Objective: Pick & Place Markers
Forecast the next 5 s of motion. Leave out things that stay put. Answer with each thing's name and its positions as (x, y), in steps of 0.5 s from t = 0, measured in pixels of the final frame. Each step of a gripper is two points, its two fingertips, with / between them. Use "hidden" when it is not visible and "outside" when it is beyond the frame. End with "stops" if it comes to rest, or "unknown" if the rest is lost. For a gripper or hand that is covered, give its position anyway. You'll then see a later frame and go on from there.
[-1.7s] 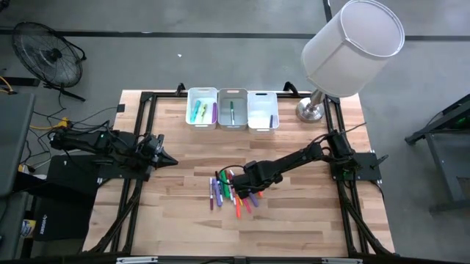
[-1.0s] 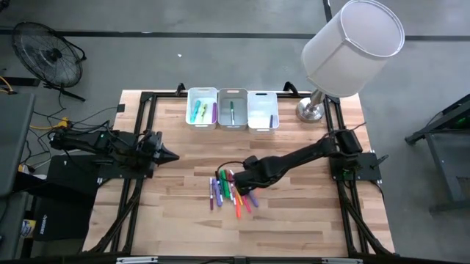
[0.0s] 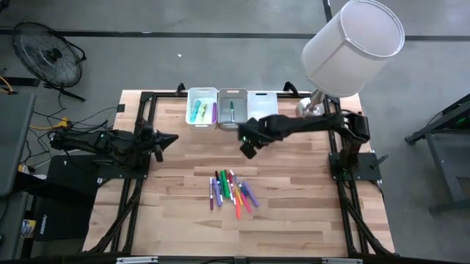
robot's left gripper: (178, 136)/(178, 136) (178, 135)/(178, 135) (177, 135)/(177, 135) (178, 138)/(178, 138) (178, 138)/(178, 138) (178, 138)/(178, 138) (179, 142)/(179, 142) (179, 145)/(179, 145) (179, 156)/(179, 156) stops
robot's right gripper: (257, 139)/(258, 138) (259, 112)/(260, 112) (258, 114)/(259, 114) (260, 117)/(263, 116) (254, 117)/(259, 115) (252, 141)/(256, 137) (257, 166)/(261, 162) (258, 183)/(262, 179) (247, 196)/(251, 193) (244, 196)/(246, 194) (247, 198)/(253, 192)

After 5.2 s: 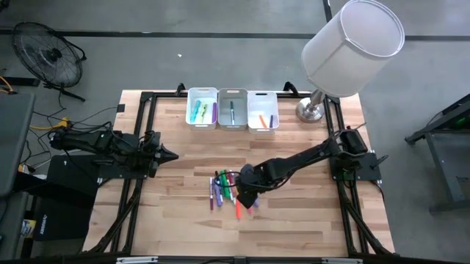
purple highlighter: (250, 194) (250, 194) (253, 194) (254, 193) (255, 193) hidden (242, 162) (223, 147) (216, 150) (216, 151) (221, 148)
robot's left gripper: (178, 157)/(178, 157) (178, 157)/(178, 157) (178, 157)/(178, 157) (177, 157)/(177, 157) (178, 156)/(178, 156) (178, 155)/(178, 155) (182, 150)/(182, 150) (196, 148)/(195, 152) (208, 142)/(208, 148) (222, 146)/(223, 152) (225, 146)/(225, 152)
robot's right gripper: (249, 194)/(255, 187) (249, 198)/(255, 191) (253, 198)/(260, 191) (256, 195)/(260, 191) (258, 194)/(260, 192) (256, 186)/(258, 185) (242, 168)/(244, 166) (223, 152)/(224, 150) (215, 155)/(216, 152) (217, 157)/(217, 154) (222, 152)/(222, 150)

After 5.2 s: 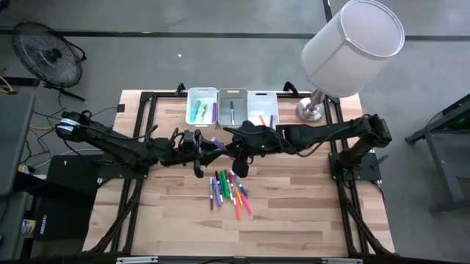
purple highlighter: (222, 147) (222, 148) (222, 147) (214, 126) (204, 110) (202, 107) (204, 108) (205, 111) (206, 114) (206, 114) hidden
robot's left gripper: (224, 145)/(225, 151) (225, 143)/(225, 148) (225, 143)/(225, 145) (214, 116)/(216, 117) (203, 100)/(206, 101) (203, 97)/(205, 97) (205, 101)/(207, 102) (204, 102)/(208, 103) (207, 106)/(213, 107) (204, 103)/(211, 106) (213, 111)/(219, 117)
robot's right gripper: (223, 152)/(224, 150) (223, 153)/(224, 151) (228, 156)/(229, 148) (260, 134)/(265, 124) (267, 132)/(272, 123) (268, 126)/(275, 117) (271, 125)/(278, 116) (273, 129)/(280, 120) (272, 135)/(279, 126) (274, 143)/(281, 133) (273, 147)/(279, 138)

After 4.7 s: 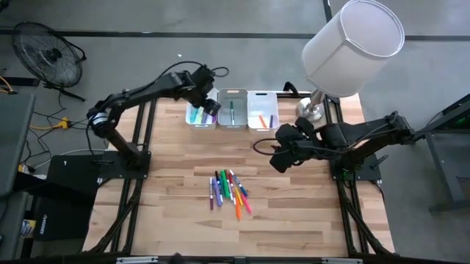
blue-capped marker: (239, 183) (239, 183) (239, 183) (239, 183) (239, 183) (239, 183) (239, 183) (239, 183) (245, 181) (246, 180) (246, 177)
robot's left gripper: (205, 104)/(212, 108) (212, 113)/(218, 120) (203, 135)/(208, 143) (188, 143)/(190, 151) (176, 139)/(176, 148) stops
robot's right gripper: (272, 146)/(279, 136) (270, 148)/(276, 138) (248, 151)/(254, 141) (223, 165)/(229, 156) (229, 177)/(235, 170) (235, 182)/(242, 175) (237, 187)/(244, 181) (243, 185)/(250, 179) (248, 183)/(254, 176) (247, 180)/(251, 175) (249, 178)/(249, 177)

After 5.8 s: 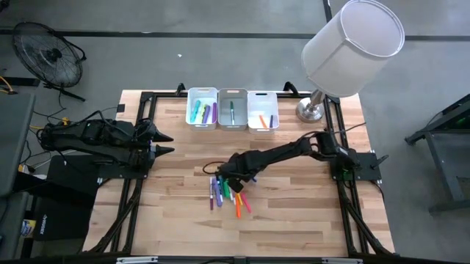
blue-capped marker: (245, 172) (238, 157) (228, 132) (234, 109) (236, 107) (236, 109) stops
robot's right gripper: (246, 173)/(247, 172) (238, 162)/(239, 161) (226, 133)/(226, 133) (233, 109)/(233, 109) (235, 106)/(236, 106) (236, 110)/(238, 110) (232, 110)/(238, 110) (225, 117)/(231, 115) (236, 159)/(242, 154) (250, 191)/(255, 186) (248, 206)/(253, 201)

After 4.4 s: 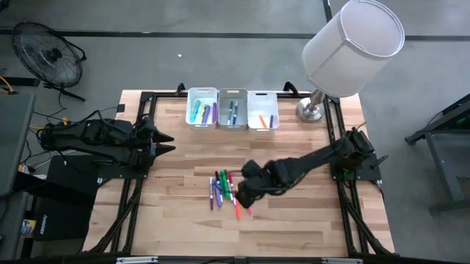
pink marker: (246, 202) (246, 202) (246, 202) hidden hidden hidden hidden hidden hidden hidden (267, 116)
robot's left gripper: (174, 140)/(175, 148) (174, 139)/(176, 147) (173, 141)/(173, 150) (163, 137)/(163, 146) (166, 145)/(165, 154) stops
robot's right gripper: (247, 187)/(253, 181) (248, 206)/(253, 201) (245, 205)/(250, 200) (245, 207)/(251, 202) (246, 207)/(252, 203) (252, 208)/(257, 203) (255, 204)/(256, 203) (255, 202)/(256, 202) (257, 188)/(257, 187) (258, 149)/(259, 149) (261, 114)/(262, 114)

